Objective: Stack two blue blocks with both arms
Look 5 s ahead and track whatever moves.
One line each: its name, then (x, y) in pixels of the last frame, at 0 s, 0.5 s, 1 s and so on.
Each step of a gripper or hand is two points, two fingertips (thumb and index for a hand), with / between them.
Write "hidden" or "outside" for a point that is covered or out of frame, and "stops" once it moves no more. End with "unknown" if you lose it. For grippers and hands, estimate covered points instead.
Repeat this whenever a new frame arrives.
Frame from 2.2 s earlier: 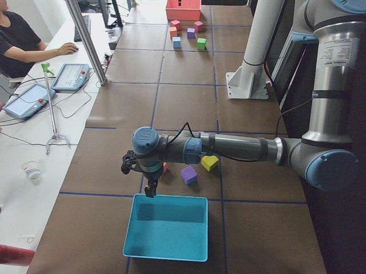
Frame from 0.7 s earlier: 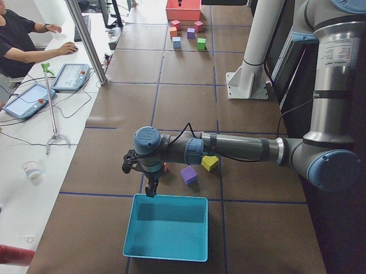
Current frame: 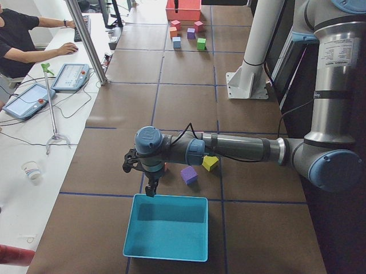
blue block: (177, 43) (177, 43) (177, 43) (177, 43) (177, 43) (177, 43) (176, 51) (175, 60) (174, 69) (175, 73) (177, 77)
robot's left gripper: (155, 194)/(161, 174) (154, 194)/(161, 175) (152, 192)/(160, 173) (153, 191)/(160, 172) (153, 190)/(161, 170) (153, 189)/(161, 169) (153, 188)/(161, 169) (155, 185)/(161, 165) stops
robot's right gripper: (177, 15)/(176, 11) (172, 29)/(171, 24) (170, 39)/(170, 34) (173, 41)/(172, 36) (174, 43)/(174, 38) (177, 45)/(176, 40) (177, 46)/(176, 43) (175, 53)/(175, 50) (175, 71)/(175, 67) (175, 82)/(176, 78) (177, 85)/(178, 81)

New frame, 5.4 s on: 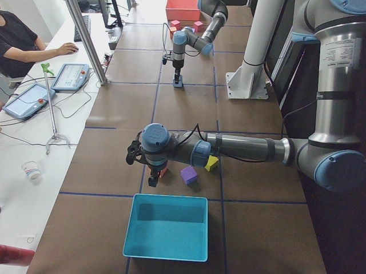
blue block: hidden hidden hidden hidden hidden (164, 143) (164, 143) (164, 143) (164, 143) (164, 143) (167, 122)
hand on the right: (73, 46)/(78, 48) (67, 44)/(73, 46) (62, 42)/(68, 44) (57, 47)/(62, 49) (52, 57)/(56, 61) (50, 65)/(53, 70) (52, 65)/(56, 69) (53, 66)/(58, 69) stops
robot's left gripper: (156, 182)/(161, 163) (156, 182)/(161, 163) (155, 181)/(161, 162) (153, 167)/(161, 150) (155, 151)/(166, 138) (158, 147)/(169, 136) (161, 147)/(172, 136) (161, 148)/(171, 137) (160, 149)/(170, 139) (160, 149)/(169, 140) (158, 130)/(162, 124)
robot's right gripper: (178, 86)/(179, 81) (177, 86)/(179, 80) (175, 75)/(176, 69) (171, 49)/(172, 44) (171, 32)/(171, 27) (173, 29)/(172, 24) stops

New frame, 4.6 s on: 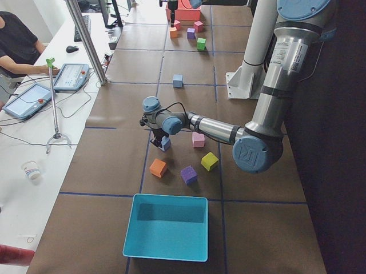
blue block: (164, 143) (168, 117) (172, 90) (175, 81) (178, 76) stops
hand on the left: outside outside outside outside outside outside outside outside (29, 56)/(29, 60) (16, 33)/(13, 37) (5, 17)/(1, 20)
robot's left gripper: (161, 147)/(168, 140) (158, 123)/(162, 117) (172, 91)/(174, 85) (177, 77)/(178, 72) (179, 75)/(180, 71) (180, 76)/(181, 71) (178, 76)/(179, 72) (178, 78)/(179, 73) (177, 78)/(179, 73) (176, 78)/(179, 69) (173, 72)/(175, 63)

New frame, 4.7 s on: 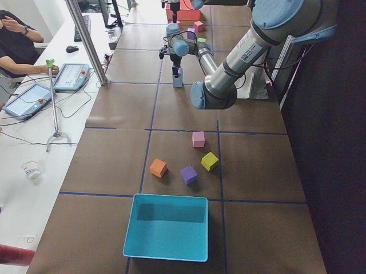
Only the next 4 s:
robot's left gripper: (176, 76)/(178, 68) (169, 73)/(172, 64) (162, 96)/(169, 85) (149, 136)/(160, 124) (142, 175)/(153, 158) (150, 188)/(157, 169) (152, 190)/(159, 171) (153, 191)/(159, 171) (155, 191)/(161, 171)
robot's right gripper: (175, 30)/(175, 25) (175, 30)/(175, 25) (174, 25)/(174, 20) (176, 13)/(176, 9) (180, 8)/(179, 3) stops

